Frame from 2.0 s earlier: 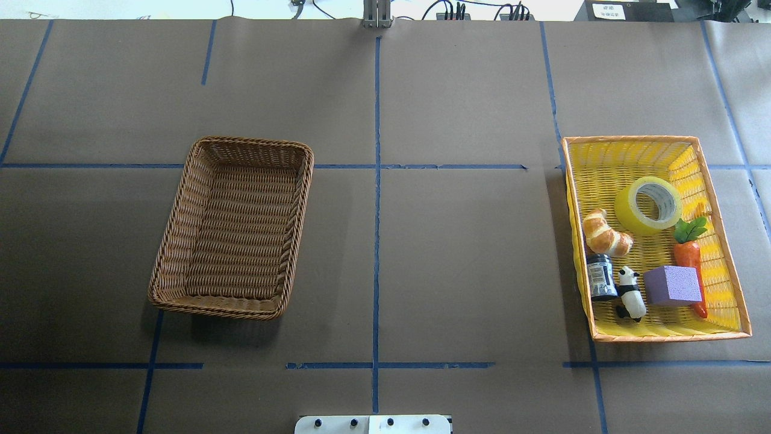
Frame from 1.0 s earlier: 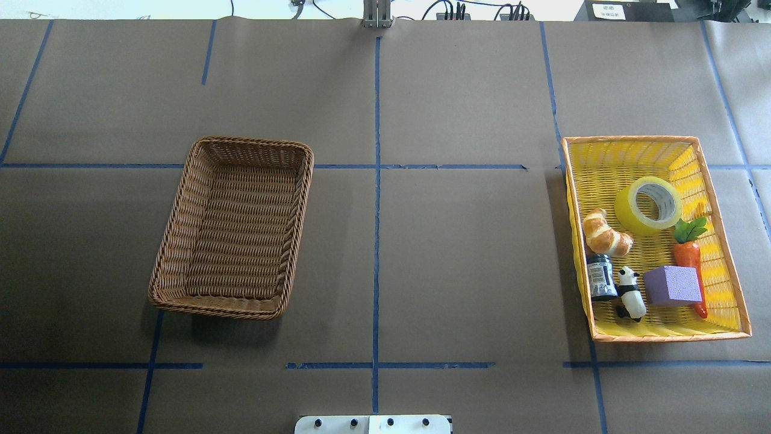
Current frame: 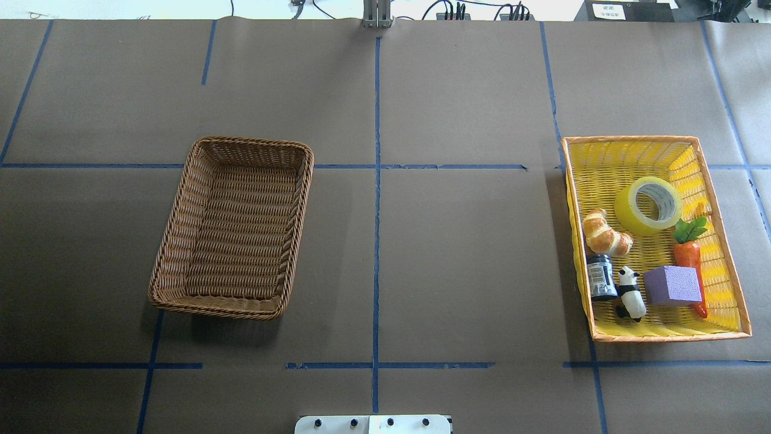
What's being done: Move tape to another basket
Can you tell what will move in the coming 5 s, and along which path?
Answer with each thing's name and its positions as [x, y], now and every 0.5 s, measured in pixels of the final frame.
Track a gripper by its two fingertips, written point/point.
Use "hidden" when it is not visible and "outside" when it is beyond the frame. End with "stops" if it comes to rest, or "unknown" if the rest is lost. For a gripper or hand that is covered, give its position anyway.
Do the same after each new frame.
yellow tape roll: [648, 205] [648, 205] [648, 205] [648, 205] [648, 205] [640, 195] [615, 163] [582, 167] [482, 222] [440, 251] [416, 250]
robot's left gripper: outside outside outside outside outside outside outside [57, 112]/[91, 92] [217, 136]/[255, 104] [301, 169]/[324, 119] [324, 195]/[332, 142]
robot's right gripper: outside [715, 182]/[752, 175] [663, 183]/[701, 177] [651, 192]/[690, 184] [647, 202]/[680, 195] [654, 196]/[662, 195] [632, 167]/[641, 167] [579, 184]/[588, 187] [493, 238]/[500, 241] [450, 261]/[455, 265] [407, 239]/[411, 247]

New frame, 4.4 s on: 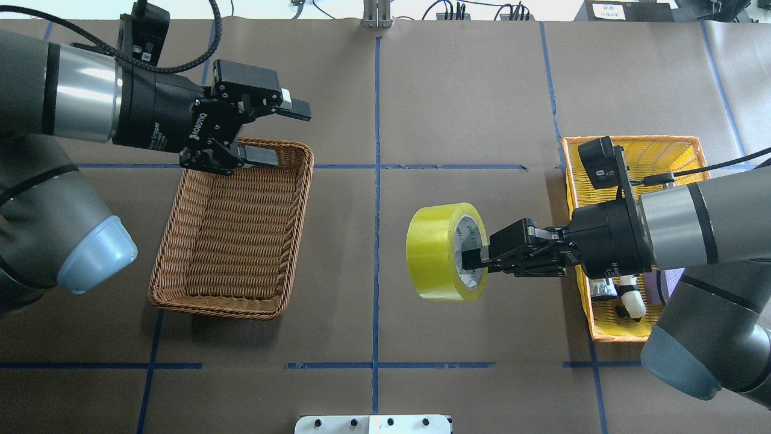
yellow tape roll: [447, 251] [422, 250] [398, 249] [373, 248] [368, 248] [361, 247] [353, 242] [338, 227] [316, 203] [294, 190] [273, 204]
robot's left gripper: [287, 162]/[315, 115] [317, 186]/[330, 133] [340, 216]/[335, 160] [342, 221]/[331, 164] [355, 242]/[347, 190] [367, 243]/[360, 197] [370, 210]/[370, 208] [360, 196]/[360, 195] [339, 154]/[339, 153] [303, 162]/[303, 162] [271, 181]/[272, 181]
robot's right gripper: [460, 262]/[465, 266] [418, 242]/[422, 249] [391, 249]/[394, 257] [384, 267]/[388, 275] [381, 269]/[385, 277] [374, 268]/[378, 276] [373, 262]/[384, 285] [404, 254]/[414, 291] [476, 199]/[481, 238] [521, 138]/[539, 179] [550, 128]/[571, 168]

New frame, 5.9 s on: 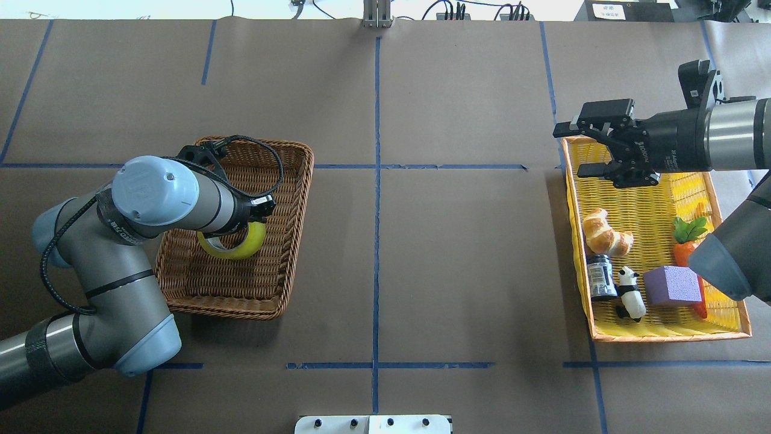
robot's left gripper: [257, 221]/[257, 221] [257, 217]/[257, 217] [249, 216]/[265, 210] [179, 172]/[225, 160] [3, 108]/[48, 109] outside outside outside outside outside outside
robot's right gripper: [554, 133]/[576, 170] [553, 134]/[575, 170] [552, 136]/[575, 171] [594, 127]/[624, 153] [692, 121]/[729, 134] outside outside outside outside outside outside

